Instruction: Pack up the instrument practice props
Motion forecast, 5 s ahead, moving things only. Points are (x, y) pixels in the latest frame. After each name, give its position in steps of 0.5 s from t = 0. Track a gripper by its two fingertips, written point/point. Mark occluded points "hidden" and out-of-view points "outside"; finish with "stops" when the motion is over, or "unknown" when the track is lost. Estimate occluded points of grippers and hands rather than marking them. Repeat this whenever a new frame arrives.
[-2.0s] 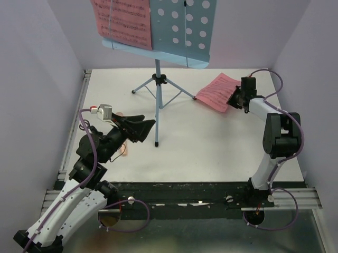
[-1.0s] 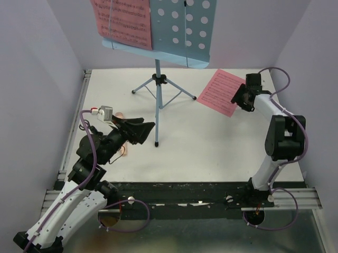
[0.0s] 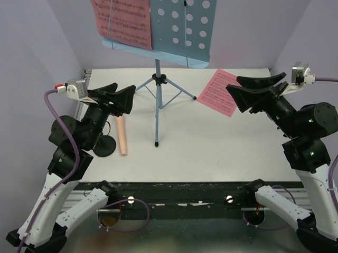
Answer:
pink sheet music page: (124, 22) (124, 22) (124, 22) (124, 22) (122, 22) (122, 25) (137, 30) (142, 32) stops
light blue music stand: (160, 36) (160, 36) (160, 36) (160, 36) (159, 37) (161, 40) (177, 45) (183, 47) stops
robot's left gripper: (118, 83)/(134, 85) (131, 106)/(145, 107) (146, 102)/(160, 102) (154, 90)/(164, 91) (160, 94)/(162, 94) (162, 99)/(163, 99) (173, 109)/(175, 110) (174, 112)/(181, 114) (148, 118)/(161, 120) (139, 118)/(152, 120) (127, 102)/(142, 104)
robot's right gripper: (227, 84)/(236, 76) (197, 110)/(205, 109) (178, 94)/(185, 93) (183, 94)/(190, 93) (185, 98)/(193, 97) (186, 100)/(194, 99) (196, 103)/(205, 102) (208, 115)/(218, 113) (209, 133)/(217, 127) (222, 134)/(228, 121) (218, 97)/(223, 81)

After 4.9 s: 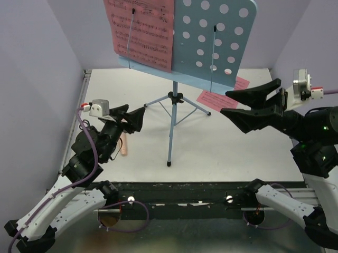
robot's left gripper: (130, 105)/(144, 107) (121, 94)/(138, 97) (122, 95)/(139, 97) (125, 100)/(141, 103) (119, 91)/(137, 94) (111, 94)/(129, 97) (110, 72)/(130, 75) (113, 55)/(128, 58) (118, 45)/(131, 50) (118, 41)/(131, 46) (118, 40)/(131, 45)
robot's right gripper: (221, 107)/(225, 91) (220, 72)/(225, 57) (218, 72)/(223, 58) (209, 109)/(215, 95) (185, 124)/(189, 110) (159, 147)/(169, 130) (159, 97)/(177, 86) (163, 74)/(180, 67) (161, 71)/(177, 64) (159, 66)/(174, 61) (161, 64)/(167, 62)

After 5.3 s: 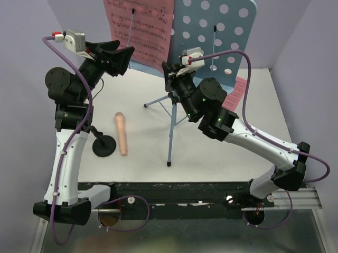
pink sheet music page: (141, 32) (139, 31) (138, 30) (136, 30) (135, 31) (135, 47) (134, 74) (144, 103) (164, 126) (197, 143) (221, 137)
robot's left gripper: (119, 40)/(131, 45) (118, 31)/(132, 37) (128, 33)/(138, 38) (132, 35)/(134, 36) (132, 36)/(132, 36) (130, 36)/(130, 36) (129, 36)/(129, 36) (120, 42)/(123, 42) (111, 52)/(129, 56) (102, 77)/(119, 80) (112, 88)/(126, 89)
robot's right gripper: (163, 62)/(163, 62) (162, 62)/(162, 62) (162, 61)/(162, 61) (163, 60)/(163, 60) (164, 60)/(164, 60) (177, 61)/(177, 61) (192, 78)/(192, 78) (202, 112)/(202, 112) (204, 131)/(204, 131) (224, 127)/(224, 127) (233, 118)/(233, 118)

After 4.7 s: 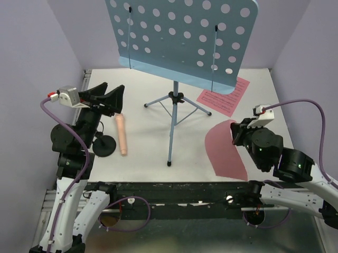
pink sheet music page: (225, 151) (218, 128) (226, 108) (233, 93) (223, 91) (230, 88) (234, 86) (235, 86) (236, 89) stops
robot's left gripper: (107, 82)/(122, 84) (114, 91)/(127, 92) (117, 97)/(130, 98) (126, 105)/(137, 105) (136, 109)/(145, 109) (138, 110)/(147, 110) (147, 113)/(156, 113) (148, 113)/(158, 113) (148, 113)/(157, 113) (143, 114)/(155, 114) (147, 118)/(159, 121)
robot's right gripper: (231, 123)/(231, 123) (242, 112)/(242, 112) (246, 99)/(246, 99) (256, 77)/(256, 77) (240, 92)/(240, 92) (249, 80)/(249, 80) (241, 102)/(241, 102) (235, 99)/(235, 99) (233, 102)/(236, 106) (238, 85)/(242, 92) (214, 103)/(221, 105)

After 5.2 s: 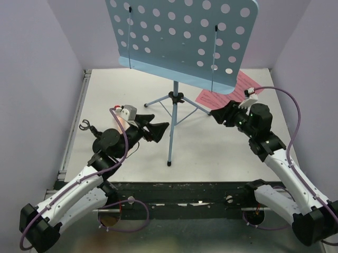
light blue music stand: (183, 46) (183, 46) (183, 46) (183, 47) (181, 48) (175, 51) (173, 53) (170, 54) stops
robot's left gripper: (154, 114)/(167, 121) (161, 84)/(177, 92) (171, 79)/(183, 85) (176, 75)/(183, 78) (177, 78)/(180, 80) (174, 82)/(177, 84) (173, 83)/(176, 85) (171, 83)/(174, 85) stops
robot's right gripper: (212, 111)/(219, 112) (210, 116)/(217, 117) (206, 115)/(212, 115) (205, 114)/(211, 115) (195, 110)/(199, 110) (181, 108)/(183, 112) (174, 106)/(174, 110) (172, 108)/(172, 109) (168, 107)/(170, 106) (170, 107)/(172, 105) (170, 108)/(173, 106)

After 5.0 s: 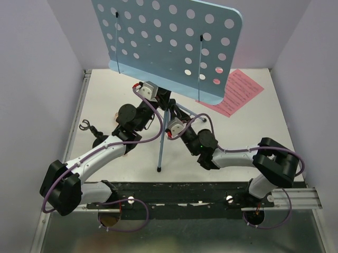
robot's right gripper: (170, 108)/(173, 106) (168, 120)/(177, 110) (174, 126)/(189, 119) (177, 112)/(182, 116) (169, 104)/(173, 109) (167, 106)/(169, 113) (167, 107)/(167, 111) (167, 108)/(171, 107) (169, 110)/(175, 105) (170, 108)/(174, 104) (172, 115)/(189, 105)

